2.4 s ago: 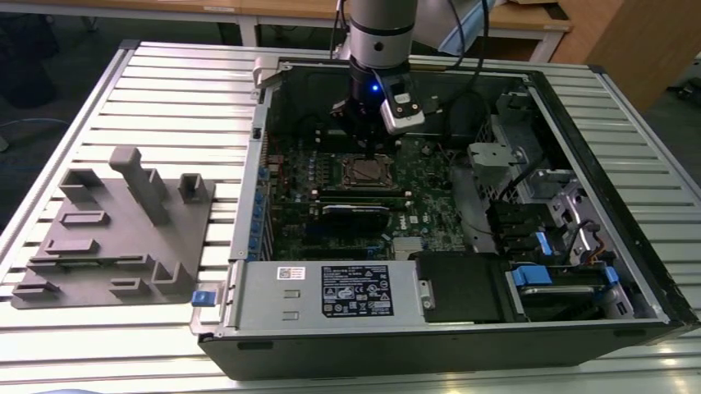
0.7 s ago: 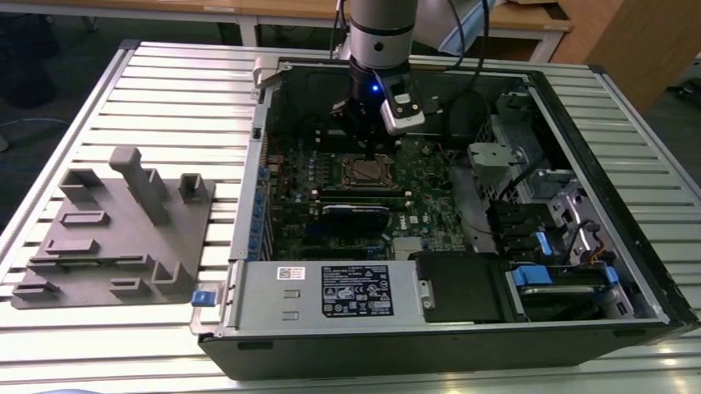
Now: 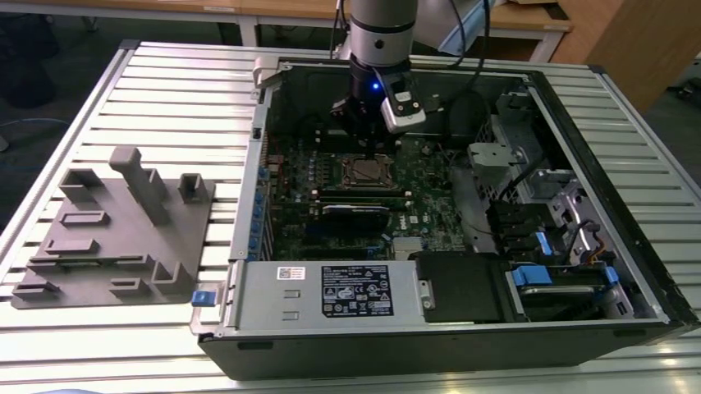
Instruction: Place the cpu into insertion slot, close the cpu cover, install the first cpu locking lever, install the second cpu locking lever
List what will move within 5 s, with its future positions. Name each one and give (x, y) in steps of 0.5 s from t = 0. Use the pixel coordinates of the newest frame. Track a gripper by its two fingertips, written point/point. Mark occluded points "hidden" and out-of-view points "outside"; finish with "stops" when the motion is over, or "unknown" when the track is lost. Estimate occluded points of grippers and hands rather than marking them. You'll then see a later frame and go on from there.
gripper: (373, 163)/(372, 163) (373, 166)/(373, 165) (373, 167)/(373, 167) (374, 166)/(373, 166) (374, 166)/(374, 166) (375, 167)/(374, 167) (375, 170)/(375, 170) (376, 172)/(376, 172) (377, 174)/(376, 174) stops

